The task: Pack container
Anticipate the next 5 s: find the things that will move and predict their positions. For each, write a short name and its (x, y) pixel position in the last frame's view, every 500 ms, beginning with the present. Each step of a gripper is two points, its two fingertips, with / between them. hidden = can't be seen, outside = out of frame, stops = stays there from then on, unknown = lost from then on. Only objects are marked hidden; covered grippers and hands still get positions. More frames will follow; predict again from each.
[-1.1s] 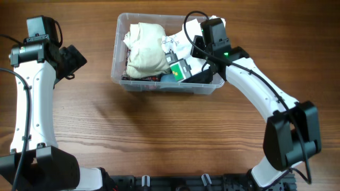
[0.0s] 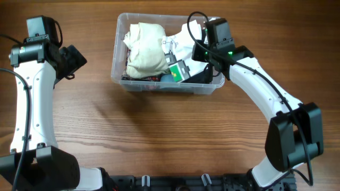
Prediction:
white T-shirt with pixel robot print: (191, 50) (195, 50) (201, 47) (199, 50) (197, 52) (194, 51) stops
robot's right gripper: (197, 49)/(198, 49) (206, 51)/(206, 51) (212, 45)/(212, 45) (207, 44)/(207, 44) (207, 51)/(214, 55) (191, 43)/(193, 43) (185, 39)/(201, 38) (188, 109)/(210, 94) (221, 108)/(250, 94) (254, 97)/(284, 102) (245, 108)/(268, 116)

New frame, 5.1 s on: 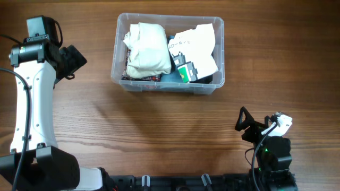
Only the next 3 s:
robot's left gripper: (54, 81)/(78, 63) (54, 81)/(78, 63) (53, 80)/(82, 61) (65, 109)/(94, 97) (87, 116)/(112, 110) (92, 115)/(116, 111) (92, 115)/(116, 111)

